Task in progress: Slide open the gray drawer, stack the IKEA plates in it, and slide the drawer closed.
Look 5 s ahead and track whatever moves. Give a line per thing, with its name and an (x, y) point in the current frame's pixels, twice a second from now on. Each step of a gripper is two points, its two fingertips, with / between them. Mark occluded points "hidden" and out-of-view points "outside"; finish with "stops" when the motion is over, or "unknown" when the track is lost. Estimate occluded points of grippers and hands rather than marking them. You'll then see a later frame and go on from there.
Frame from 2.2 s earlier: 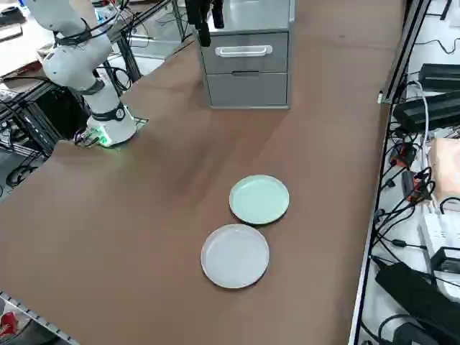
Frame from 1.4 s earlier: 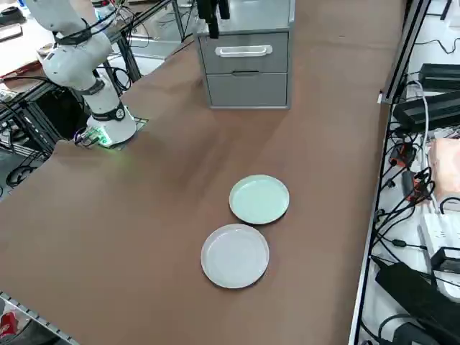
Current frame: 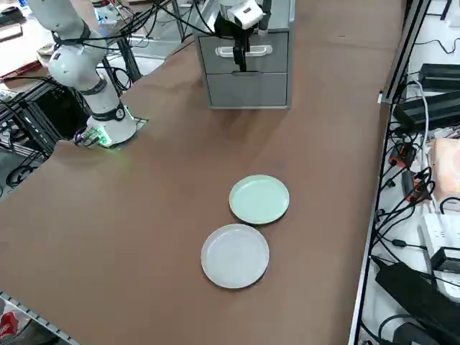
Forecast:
gray drawer with white handle: (244, 53) (244, 53) (244, 53) (244, 53) (244, 53) (244, 54) (244, 54) (243, 56) (242, 60) (239, 66) (236, 72)
gripper: (244, 70)/(248, 51) (245, 68)/(248, 49) (246, 67)/(249, 48) (246, 68)/(249, 49) (246, 68)/(248, 49) (244, 72)/(247, 53) (243, 75)/(246, 56) (241, 78)/(244, 59) (238, 86)/(242, 66) (235, 98)/(239, 76) (229, 112)/(234, 90)

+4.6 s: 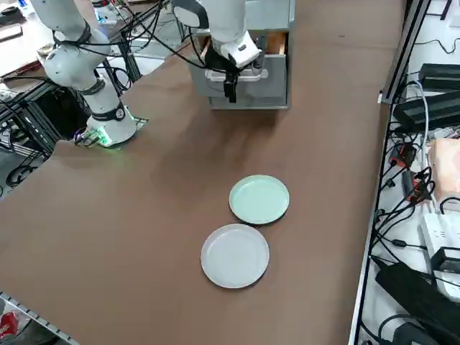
mint green plate: (259, 199) (259, 199) (259, 199) (259, 199) (259, 199) (259, 199) (259, 199) (259, 199) (259, 199) (259, 199) (259, 175)
gripper: (233, 102)/(238, 80) (228, 115)/(233, 92) (230, 116)/(234, 93) (233, 115)/(239, 90) (223, 149)/(237, 121) (223, 189)/(246, 171) (222, 198)/(244, 186) (217, 208)/(237, 199) (221, 214)/(239, 206) (227, 213)/(235, 209) (238, 204)/(238, 204)

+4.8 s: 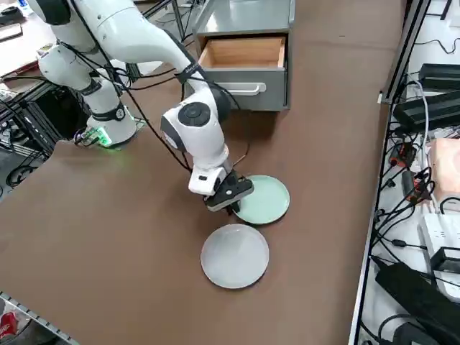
mint green plate: (259, 199) (258, 151) (256, 104) (254, 56) (245, 51) (241, 54) (242, 65) hidden hidden hidden (241, 70)
gripper: (234, 211)/(234, 211) (238, 187)/(239, 187) (226, 132)/(226, 132) (227, 69)/(227, 69) (231, 53)/(231, 53) (232, 54)/(232, 54) (237, 55)/(238, 55) (236, 59)/(241, 50) (222, 75)/(237, 60) (202, 160)/(227, 142) (189, 235)/(218, 220)

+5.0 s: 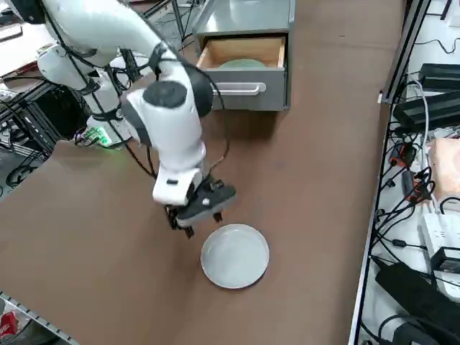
white plate: (235, 256) (235, 256) (235, 256) (235, 256) (235, 256) (236, 242) (238, 224) (240, 206) (245, 142) (250, 77) (247, 46)
gripper: (189, 235)/(218, 220) (188, 253)/(216, 241) (190, 265)/(217, 254) (188, 269)/(215, 258) (186, 270)/(211, 261) (201, 268)/(202, 267) (208, 260)/(208, 260) (211, 219)/(211, 219) (225, 137)/(225, 137) (232, 73)/(232, 73) (230, 58)/(230, 58)

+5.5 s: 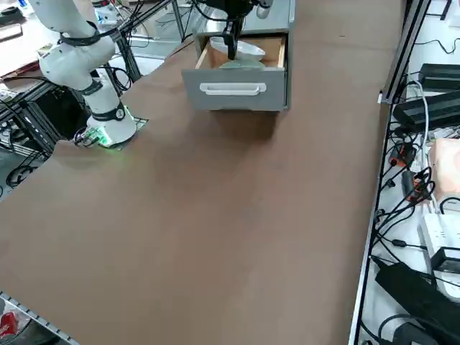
gray drawer with white handle: (236, 75) (236, 75) (236, 75) (236, 75) (236, 75) (236, 74) (238, 70) (239, 67) (242, 60) (243, 56) (244, 54)
white plate: (238, 49) (243, 55) (248, 62) (249, 64) (249, 65) (249, 66) hidden hidden hidden hidden hidden
gripper: (233, 55)/(233, 55) (242, 55)/(242, 54) (243, 60)/(249, 50) (245, 59)/(255, 44) (235, 78)/(242, 65) (234, 105)/(235, 102) (241, 103)/(241, 103) (248, 88)/(248, 88) (249, 73)/(249, 73) (249, 68)/(249, 68) (249, 65)/(249, 65)

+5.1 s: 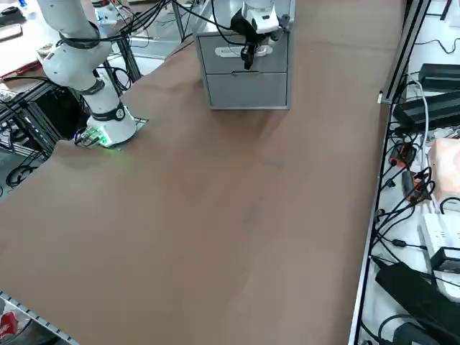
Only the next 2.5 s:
gripper: (249, 65)/(249, 65) (251, 63)/(252, 62) (255, 64)/(259, 54) (246, 46)/(254, 29) (233, 40)/(244, 24) (219, 43)/(231, 28)

